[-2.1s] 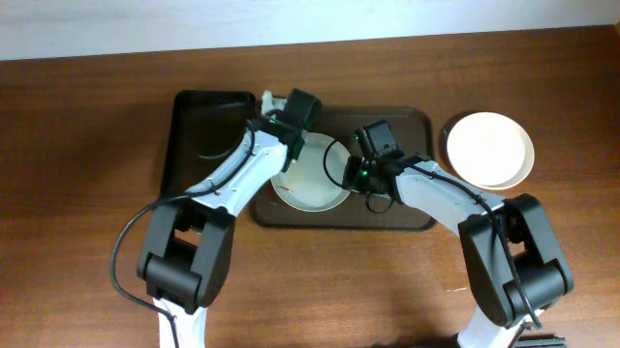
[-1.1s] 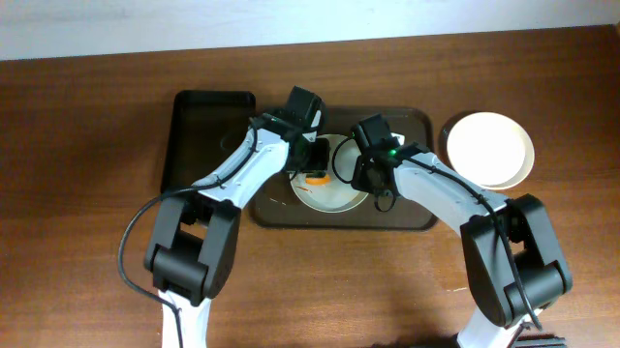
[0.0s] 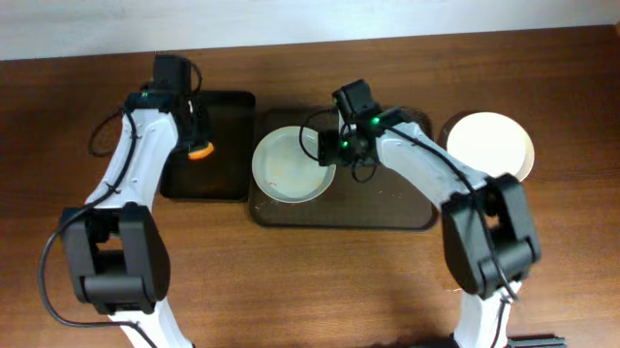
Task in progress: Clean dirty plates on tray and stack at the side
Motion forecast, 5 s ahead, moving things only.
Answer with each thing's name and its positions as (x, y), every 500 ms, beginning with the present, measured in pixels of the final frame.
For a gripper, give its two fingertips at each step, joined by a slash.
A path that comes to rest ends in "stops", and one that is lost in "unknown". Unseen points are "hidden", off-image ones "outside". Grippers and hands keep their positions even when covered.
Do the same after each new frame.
pale green plate: (294, 164) (294, 164) (291, 165) (316, 137) (341, 118) (339, 137) (318, 164) (314, 166) (316, 168) stops
green and orange sponge: (199, 146) (221, 159) (213, 164) (211, 164) (211, 164) (211, 164) (214, 162) (221, 160) (225, 162) (230, 161) (238, 147)
robot's left gripper: (195, 135)/(195, 135) (216, 152)/(217, 151) (193, 157)/(215, 148) (185, 164)/(223, 148) (185, 164)/(223, 148) (185, 164)/(223, 148) (207, 169)/(241, 152) (184, 140)/(205, 132) (208, 153)/(226, 140) (212, 146)/(213, 146) (232, 132)/(232, 132)
robot's right gripper: (319, 156)/(348, 156) (319, 162)/(349, 163) (319, 167)/(333, 166) (361, 126)/(361, 126) (372, 103)/(372, 103) (374, 147)/(375, 147) (358, 163)/(358, 163) (354, 165)/(355, 165) (355, 166)/(356, 166) (356, 167)/(356, 167) (360, 169)/(360, 169)

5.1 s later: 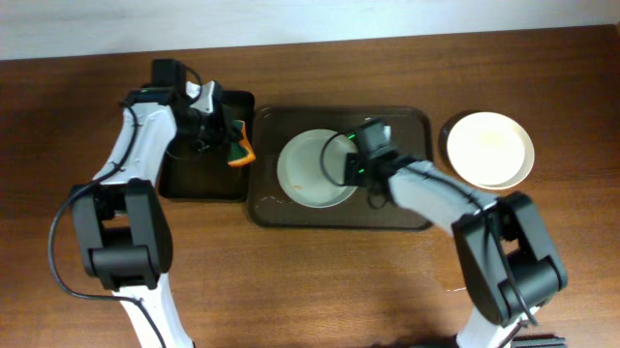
pale green plate: (319, 168) (319, 166) (319, 164) (319, 162) (318, 161) (319, 162) (319, 162) (319, 162) (330, 159) (361, 143) (395, 121)
green and orange sponge: (239, 144) (265, 148) (290, 151) (303, 155) (297, 157) (302, 152) (310, 162) (290, 142) (253, 126) (210, 159) (209, 159)
robot's left gripper: (240, 136)/(240, 136) (250, 141)/(250, 141) (294, 138)/(294, 138) (311, 152)/(312, 152) (296, 155)/(296, 155) (294, 121)/(294, 121) (314, 161)/(315, 161) (274, 139)/(274, 139) (209, 129)/(209, 129) (191, 148)/(222, 144) (186, 149)/(227, 143)
robot's right gripper: (358, 168)/(359, 168) (353, 166)/(353, 166) (362, 169)/(362, 170) (363, 171)/(363, 171) (363, 171)/(363, 171) (362, 171)/(362, 171) (362, 171)/(362, 171) (355, 170)/(355, 170) (364, 168)/(364, 168) (385, 120)/(385, 120) (406, 111)/(406, 111)

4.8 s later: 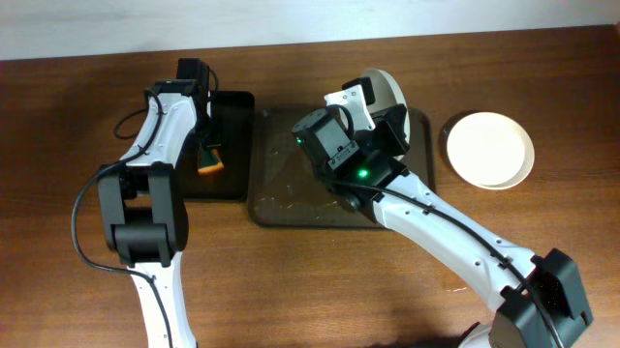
pale green plate: (382, 114) (415, 131) (505, 136) (495, 145) (491, 149) stops
green and orange sponge: (209, 159) (209, 159) (209, 159) (209, 159) (209, 159) (209, 159) (209, 159) (209, 159) (209, 159) (214, 153) (217, 148)
robot's left gripper: (186, 149)/(227, 143) (186, 149)/(227, 143) (186, 149)/(227, 143) (186, 149)/(227, 143) (186, 149)/(227, 143) (186, 149)/(227, 143) (186, 149)/(227, 143) (186, 149)/(227, 143) (186, 149)/(227, 143) (185, 161)/(226, 156) (199, 112)/(245, 109)
robot's right gripper: (403, 108)/(403, 108) (459, 133)/(460, 133) (549, 158)/(549, 159) (509, 155)/(519, 172) (415, 223)/(442, 235) (407, 242)/(444, 238) (398, 235)/(443, 204) (414, 215)/(462, 203) (425, 213)/(476, 203) stops

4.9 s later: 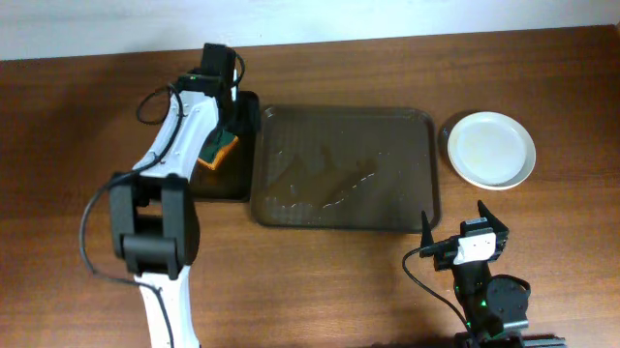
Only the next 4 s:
robot's left gripper: (210, 123)/(252, 120) (138, 141)/(189, 129) (134, 215)/(184, 199) (119, 248)/(166, 226) (135, 232)/(189, 224) stops

